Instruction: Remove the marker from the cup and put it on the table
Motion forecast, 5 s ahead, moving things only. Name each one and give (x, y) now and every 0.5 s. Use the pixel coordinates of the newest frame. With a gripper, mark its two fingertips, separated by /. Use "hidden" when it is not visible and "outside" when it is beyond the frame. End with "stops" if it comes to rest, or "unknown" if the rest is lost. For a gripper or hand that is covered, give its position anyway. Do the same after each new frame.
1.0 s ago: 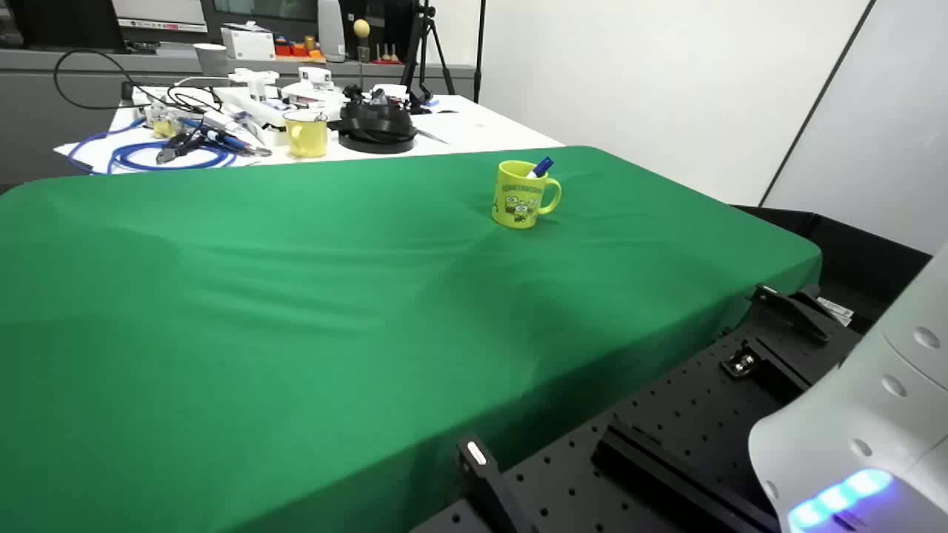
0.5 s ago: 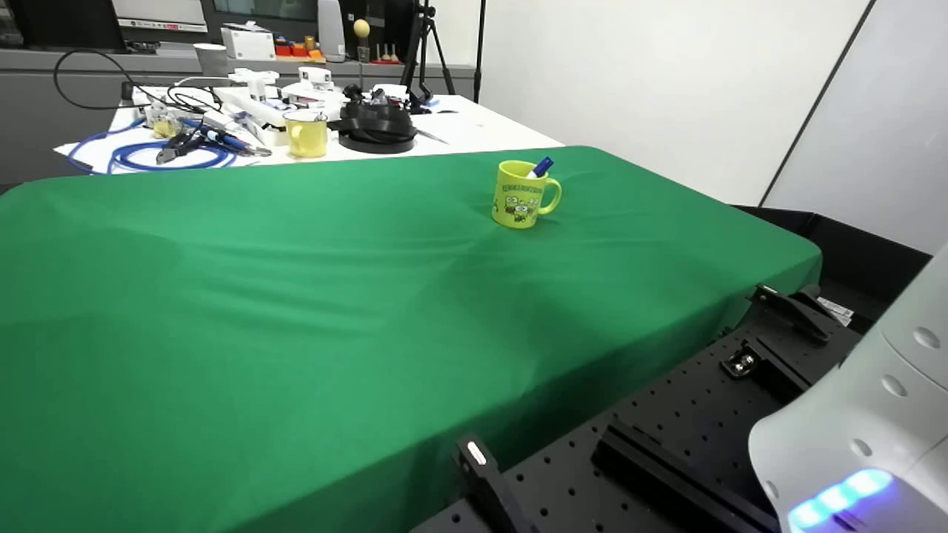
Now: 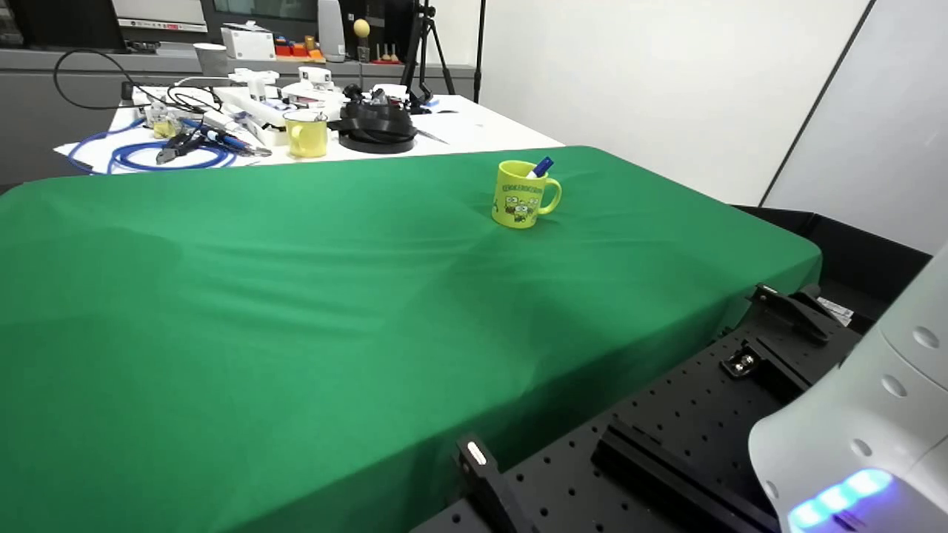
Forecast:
gripper: outside outside (644, 27)/(602, 17) (628, 77)/(581, 65) (620, 116)/(571, 104) (597, 136)/(550, 126) (584, 142)/(540, 130) (582, 142)/(538, 129) (580, 152)/(537, 139) (574, 161)/(533, 147) (570, 168)/(531, 153)

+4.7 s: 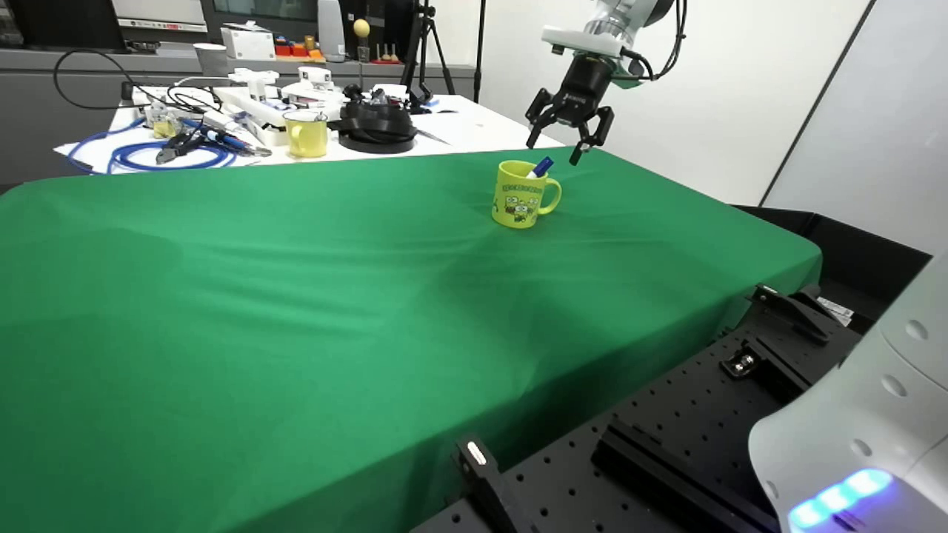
white marker with blue cap: (526, 184) (526, 184) (525, 180) (523, 176) (521, 172) (512, 138) (498, 116) (458, 161) (441, 189) (428, 212) (418, 232)
gripper: (571, 164)/(531, 148) (569, 172)/(531, 157) (550, 173)/(532, 165) (544, 169)/(535, 165) (542, 155)/(533, 150) (539, 124)/(530, 120) (524, 96)/(515, 91) (485, 144)/(475, 140) (446, 190)/(436, 186) (448, 195)/(424, 187) (466, 167)/(423, 152)

